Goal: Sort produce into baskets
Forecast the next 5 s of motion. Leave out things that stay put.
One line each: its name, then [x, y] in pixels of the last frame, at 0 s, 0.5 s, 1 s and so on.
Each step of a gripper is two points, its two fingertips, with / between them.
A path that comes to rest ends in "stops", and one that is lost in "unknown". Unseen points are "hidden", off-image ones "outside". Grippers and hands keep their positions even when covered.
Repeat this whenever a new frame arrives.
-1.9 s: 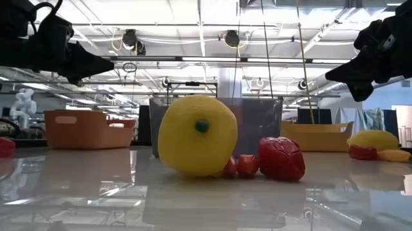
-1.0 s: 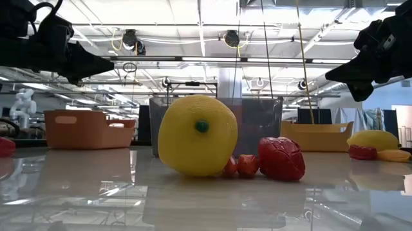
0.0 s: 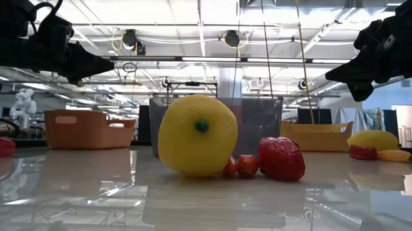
robot's left gripper: [113, 68]/[113, 66] [113, 68]/[113, 66] [113, 68]/[113, 66] [113, 67]/[113, 66] [113, 57]/[113, 52] [117, 25]/[117, 20] [154, 1]/outside [173, 18]/[174, 11] [177, 32]/[180, 20] [175, 44]/[182, 32] [173, 46]/[183, 35]
robot's right gripper: [325, 78]/[325, 78] [325, 78]/[325, 78] [324, 78]/[324, 78] [324, 76]/[324, 76] [321, 49]/[321, 49] [311, 34]/[311, 34] [313, 48]/[313, 48] [321, 64]/[321, 64] [328, 82]/[337, 84] [338, 89]/[348, 93] [341, 89]/[353, 95]

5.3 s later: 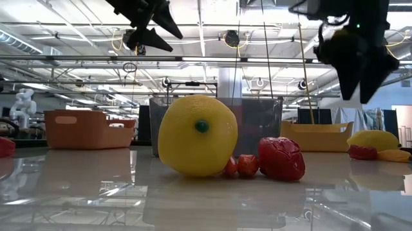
yellow lemon: [373, 142] [373, 142] [376, 142] [382, 143] [381, 141] [346, 129] [312, 117] hidden hidden hidden hidden
robot's left gripper: [172, 49]/[181, 37] [172, 49]/[180, 37] [172, 49]/[180, 37] [172, 49]/[180, 36] [172, 49]/[180, 37] [172, 49]/[180, 37] [169, 56]/[177, 45] [169, 54]/[177, 42] [170, 51]/[177, 39] [164, 56]/[171, 44] [162, 58]/[169, 46]
robot's right gripper: [347, 103]/[365, 106] [355, 129]/[376, 130] [358, 146]/[381, 148] [360, 147]/[382, 149] [367, 147]/[380, 149] [294, 88]/[305, 93] [288, 102]/[298, 103] [288, 124]/[301, 123] [255, 86]/[268, 90] [218, 94]/[228, 102] [203, 120]/[213, 122]

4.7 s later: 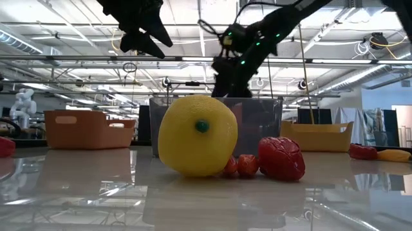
yellow lemon: hidden hidden hidden hidden [267, 98] [297, 105] [305, 130] hidden hidden hidden hidden
robot's left gripper: [164, 56]/[171, 44] [162, 58]/[169, 46] [162, 58]/[169, 47] [162, 58]/[168, 47] [165, 55]/[167, 45] [171, 49]/[175, 36] [166, 51]/[175, 34] [123, 43]/[129, 18] [19, 46]/outside outside outside
robot's right gripper: [208, 105]/[217, 111] [206, 133]/[215, 132] [208, 143]/[216, 141] [222, 127]/[229, 128] [268, 89]/[279, 89] [292, 119]/[304, 118] [299, 126]/[312, 122] [276, 92]/[289, 100] outside/[235, 22] outside outside

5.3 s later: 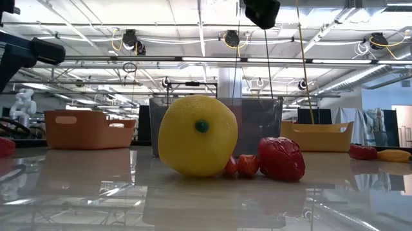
robot's left gripper: outside outside outside [28, 67]/outside outside outside outside outside outside [161, 0]/outside [131, 40]/[139, 21]
robot's right gripper: outside outside outside outside outside outside outside outside outside outside [261, 62]/[261, 66]

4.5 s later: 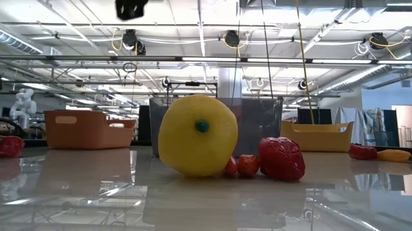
yellow lemon: hidden hidden [304, 110] [312, 121] [313, 128] hidden hidden hidden hidden hidden hidden
robot's left gripper: [161, 0]/outside [131, 40]/[139, 21] [133, 42]/[144, 25] [133, 43]/[148, 28] [135, 42]/[149, 27] [136, 35]/[145, 20] outside outside outside outside outside
robot's right gripper: outside [261, 62]/[261, 66] [292, 104]/[298, 104] [304, 127]/[312, 127] [304, 130]/[318, 130] [286, 98]/[303, 104] [269, 53]/[290, 70] [346, 15]/[405, 33] outside outside outside

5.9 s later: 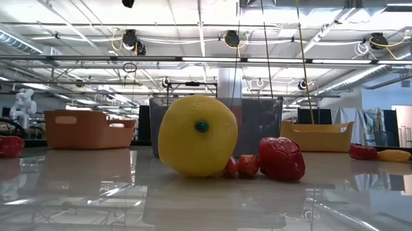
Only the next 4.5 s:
yellow lemon: hidden hidden hidden hidden hidden [302, 66] [291, 95] hidden hidden hidden
robot's left gripper: outside outside outside outside outside outside outside outside outside [148, 2]/outside
robot's right gripper: outside outside outside outside [396, 27]/[360, 40] [288, 76]/[289, 76] [283, 117]/[290, 114] [284, 124]/[291, 120] [281, 108]/[291, 108] [258, 52]/[267, 66]

